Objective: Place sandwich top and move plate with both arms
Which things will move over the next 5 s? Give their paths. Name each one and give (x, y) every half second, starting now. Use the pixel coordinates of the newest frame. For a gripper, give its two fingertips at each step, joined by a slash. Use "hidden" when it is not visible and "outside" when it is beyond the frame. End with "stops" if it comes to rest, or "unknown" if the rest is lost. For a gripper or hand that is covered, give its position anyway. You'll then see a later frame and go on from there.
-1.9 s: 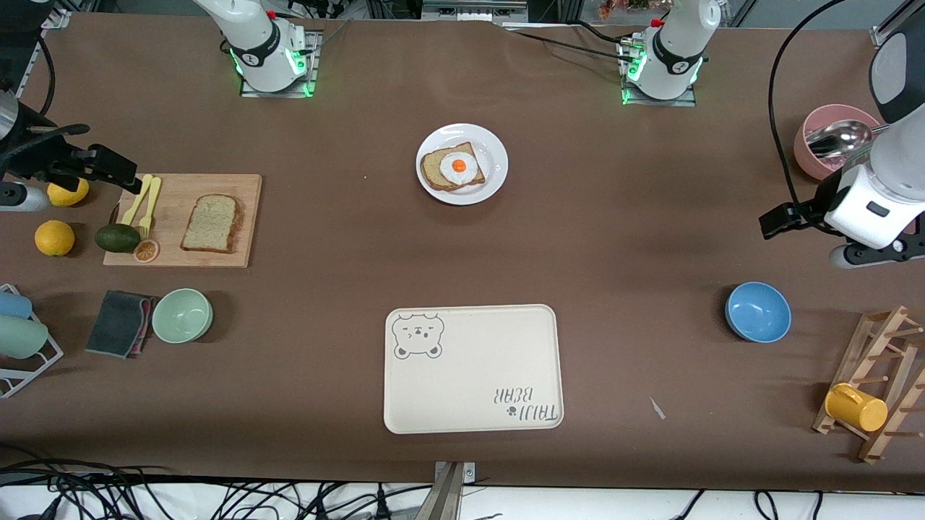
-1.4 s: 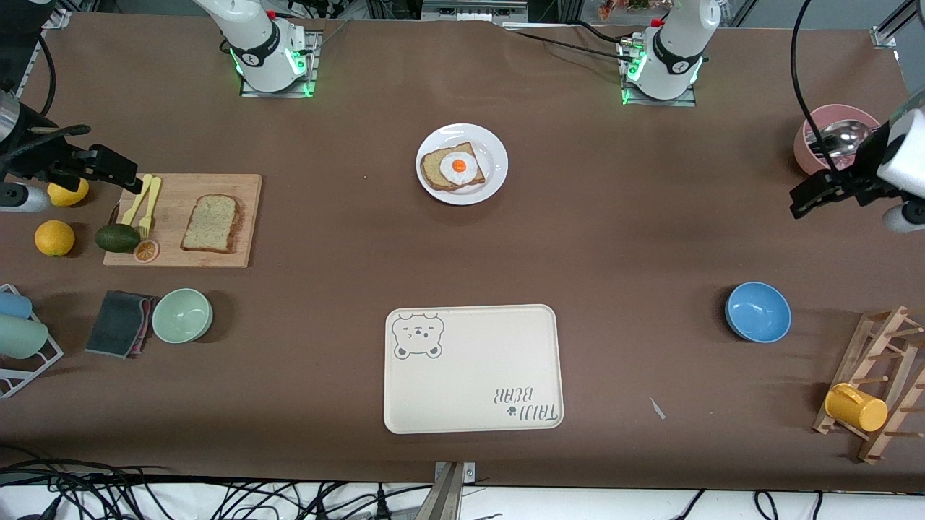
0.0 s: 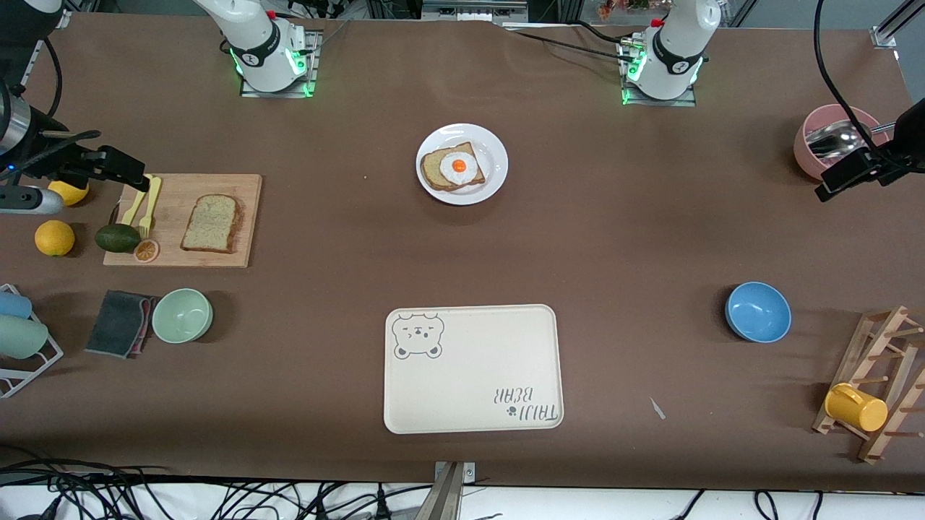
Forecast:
robot's left gripper: (820, 195)/(876, 181) (801, 194)/(858, 182) (801, 194)/(858, 182) (796, 193)/(853, 182) (788, 192)/(846, 182) stops
robot's right gripper: (89, 184)/(145, 186) (121, 205)/(172, 208) (146, 224)/(190, 229) (188, 220)/(225, 226) (193, 215)/(230, 223) (192, 217)/(230, 225) (198, 218)/(234, 229) (206, 224)/(238, 233) stops

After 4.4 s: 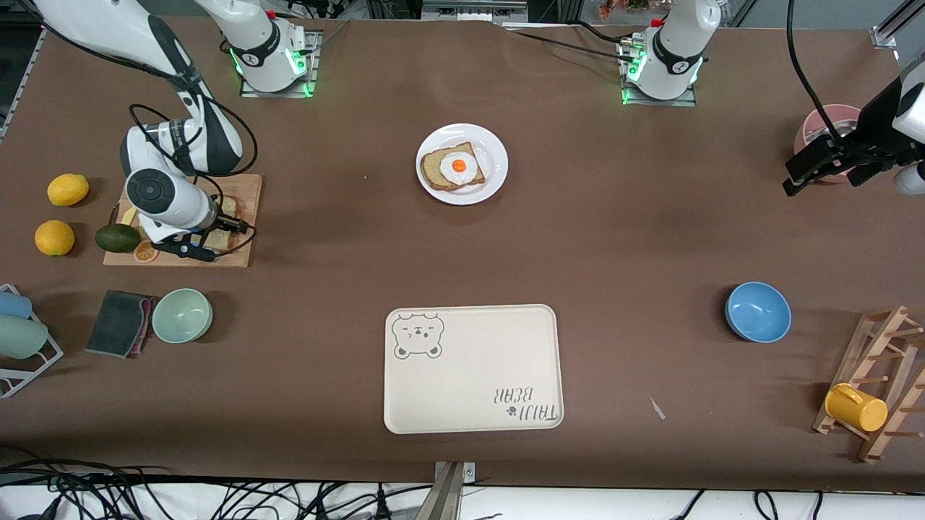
plain bread slice: (211, 224) (211, 224) (211, 224) (211, 224) (211, 224) (211, 224) (211, 224) (210, 224) (254, 232) (339, 208) (410, 180)
robot's right gripper: (207, 221)/(238, 229) (210, 219)/(238, 226) (211, 219)/(238, 226) (215, 219)/(238, 224) (222, 221)/(233, 224) (222, 221)/(232, 223) (224, 221)/(228, 222) (216, 217)/(221, 218) (265, 218)/(270, 218) (345, 186)/(350, 185) (432, 157)/(436, 157)

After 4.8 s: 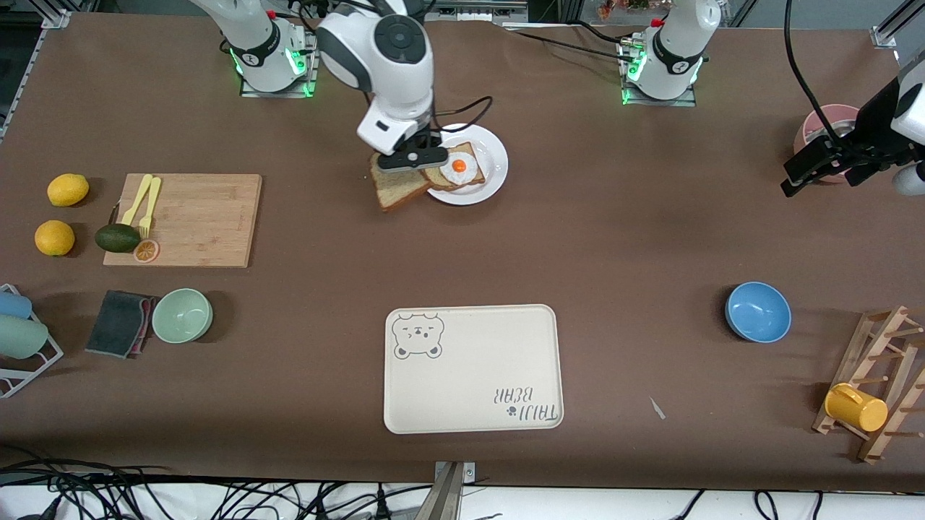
plain bread slice: (400, 182) (431, 176) (462, 169) stops
robot's left gripper: (786, 190)/(846, 181) (787, 194)/(846, 185) (787, 194)/(846, 185) (787, 194)/(845, 184) (788, 194)/(846, 183) (763, 209)/(817, 196) (743, 223)/(795, 211) (727, 245)/(776, 233) (706, 247)/(745, 239) (656, 243)/(685, 240) (610, 218)/(632, 222)
robot's right gripper: (407, 162)/(412, 161) (462, 156)/(466, 156) (473, 155)/(477, 156) (472, 155)/(476, 155) (469, 154)/(479, 156) (455, 152)/(489, 163) (406, 159)/(446, 175) (248, 209)/(285, 235) (152, 220)/(192, 238) (79, 182)/(126, 192) (59, 180)/(111, 185)

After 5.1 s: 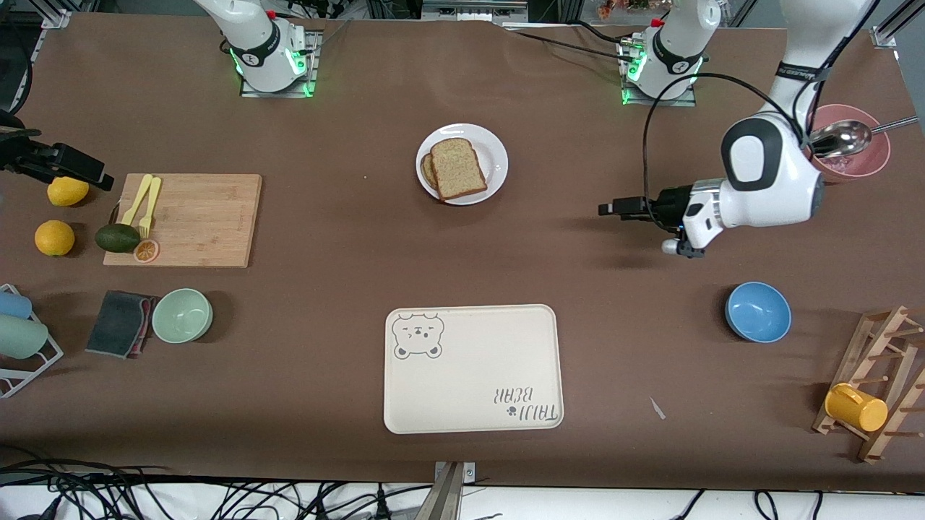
plain bread slice: (458, 169) (458, 169) (458, 169) (458, 169) (458, 169) (458, 169) (458, 169) (460, 176) (464, 198) (469, 221) (467, 255)
white plate: (462, 163) (462, 163) (462, 163) (462, 163) (462, 163) (462, 163) (462, 163) (464, 170) (468, 191) (472, 213) (469, 246)
bread slice with fried egg: (452, 168) (452, 168) (452, 168) (452, 168) (452, 168) (452, 168) (452, 168) (454, 174) (458, 197) (463, 221) (460, 255)
robot's left gripper: (599, 211)/(620, 216) (550, 199)/(571, 205) (507, 194)/(526, 199) (505, 176)/(524, 180) (489, 154)/(507, 156) (487, 151)/(504, 154) (484, 152)/(499, 157) (484, 151)/(491, 153) (485, 154)/(486, 154) (495, 185)/(496, 185) (495, 221)/(496, 221)
robot's right gripper: (57, 179)/(110, 185) (51, 169)/(105, 178) (53, 165)/(106, 176) (71, 166)/(126, 175) (76, 165)/(136, 171) (77, 166)/(137, 172) (78, 168)/(137, 174) (78, 169)/(137, 175) (83, 168)/(142, 174) (93, 158)/(152, 163) (102, 163)/(160, 168)

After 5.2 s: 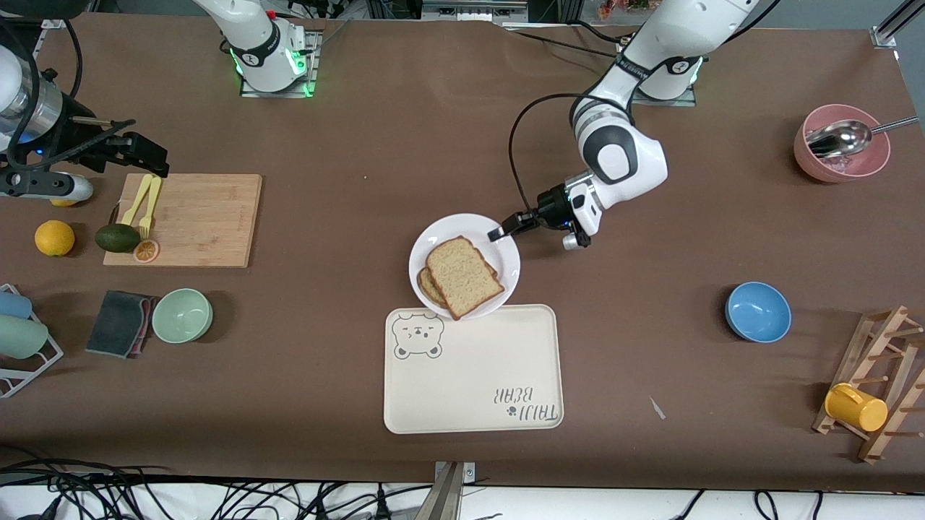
plain bread slice: (464, 276) (468, 339) (491, 376) (482, 378) (482, 382) (484, 386) stops
white plate: (464, 266) (468, 328) (491, 363) (482, 365) stops
bread slice with fried egg: (455, 276) (461, 339) (483, 373) (476, 375) stops
robot's left gripper: (489, 239)/(490, 239) (487, 296)/(487, 296) (507, 328)/(508, 328) (499, 332)/(500, 332) (495, 331)/(499, 329) (495, 333)/(505, 329) (500, 310)/(516, 305) (509, 274)/(528, 273) (533, 249)/(557, 259) (555, 246)/(580, 259) (599, 229)/(624, 242)
robot's right gripper: (106, 167)/(164, 172) (107, 168)/(164, 173) (110, 173)/(167, 177) (104, 173)/(161, 178) (96, 174)/(152, 180) (91, 179)/(146, 190) stops

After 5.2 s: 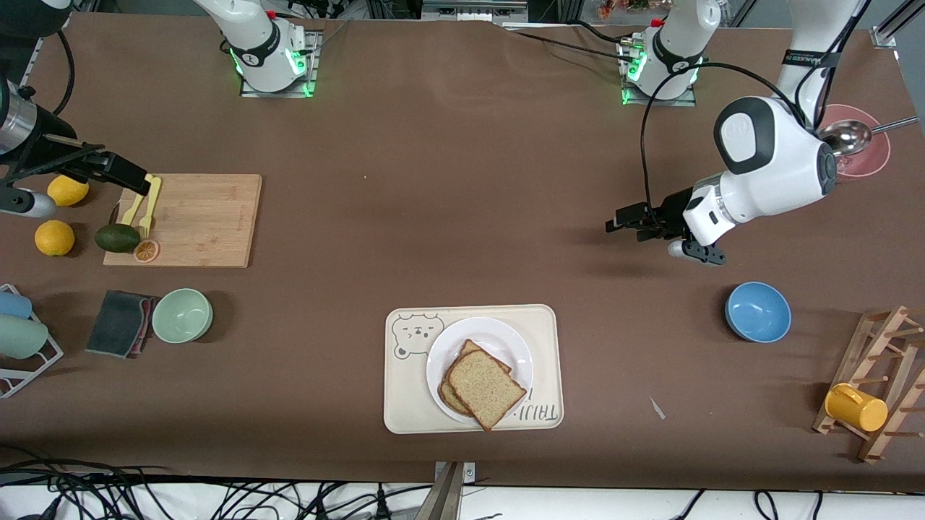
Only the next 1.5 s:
robot's left gripper: (606, 228)/(635, 237) (639, 223)/(677, 227) (717, 217)/(765, 216) (793, 188)/(848, 182)

